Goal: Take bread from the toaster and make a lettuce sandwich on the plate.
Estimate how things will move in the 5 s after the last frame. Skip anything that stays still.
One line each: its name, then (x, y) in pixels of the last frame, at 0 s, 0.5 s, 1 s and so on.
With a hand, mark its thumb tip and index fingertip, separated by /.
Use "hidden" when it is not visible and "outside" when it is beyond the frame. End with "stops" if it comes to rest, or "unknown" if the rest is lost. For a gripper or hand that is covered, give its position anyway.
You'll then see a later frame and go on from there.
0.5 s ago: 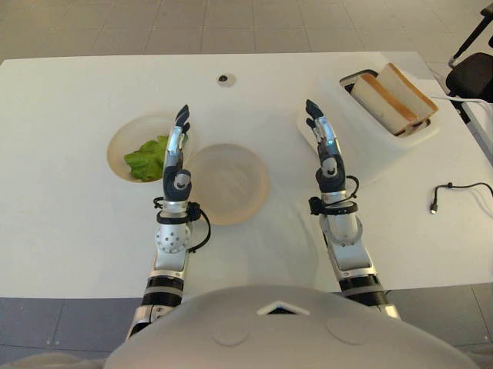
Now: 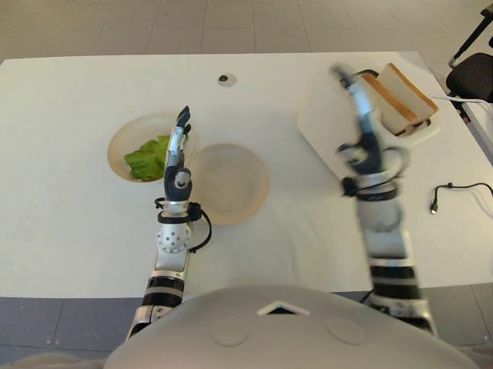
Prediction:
bread slice: (401, 98) (416, 79) (431, 60) (267, 143) (236, 182) stops
bread slice: (381, 108) (383, 107) (386, 106) (386, 106) (386, 106) (386, 106) (386, 106) (386, 106) (386, 106) (401, 83) (273, 128)
green lettuce leaf: (153, 158) (153, 158) (153, 158) (155, 156) (156, 155) (154, 151) (159, 145) (241, 188) (239, 188) stops
round beige plate: (226, 184) (226, 184) (226, 184) (224, 184) (234, 189) (236, 190) (236, 190) (236, 190) (238, 184) stops
left robot hand: (183, 178)/(187, 107) (184, 178)/(189, 108) (186, 179)/(190, 108) (172, 171)/(145, 119) (172, 161)/(143, 127) (156, 160)/(146, 143) (163, 153)/(156, 138) (236, 196)/(239, 176) (244, 204)/(246, 160) (241, 199)/(240, 153) (206, 186)/(192, 113)
right robot hand: (341, 151)/(334, 68) (393, 112)/(401, 60) (446, 73)/(468, 52) (289, 141)/(301, 124) (253, 178)/(257, 158) (277, 168)/(280, 111) (283, 160)/(290, 94) (329, 139)/(350, 54) (396, 125)/(427, 78) (414, 90)/(436, 70) (291, 121)/(305, 98)

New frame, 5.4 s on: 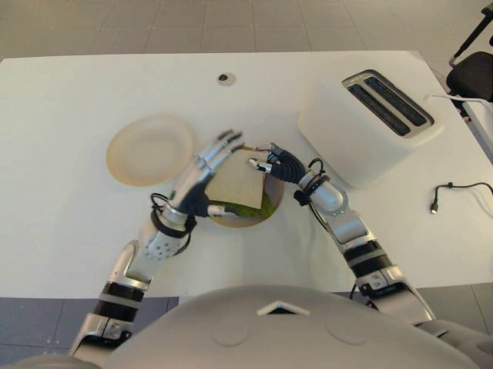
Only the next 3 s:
bread slice: (237, 185) (241, 187) (246, 187) (250, 173) (255, 131) stops
bread slice: (237, 178) (242, 179) (247, 178) (252, 165) (257, 124) stops
green lettuce leaf: (236, 191) (240, 193) (245, 192) (249, 179) (254, 136) stops
round beige plate: (240, 187) (242, 187) (246, 186) (252, 173) (258, 129) stops
left robot hand: (238, 214)/(243, 145) (248, 219)/(254, 172) (245, 218)/(251, 198) (247, 218)/(247, 208) (240, 173)/(241, 161) (165, 150)/(205, 118) (159, 146)/(181, 120)
right robot hand: (250, 161)/(257, 149) (290, 140)/(292, 102) (271, 197)/(269, 171) (250, 239)/(244, 227) (249, 176)/(248, 165) (352, 168)/(327, 101) (303, 175)/(305, 108)

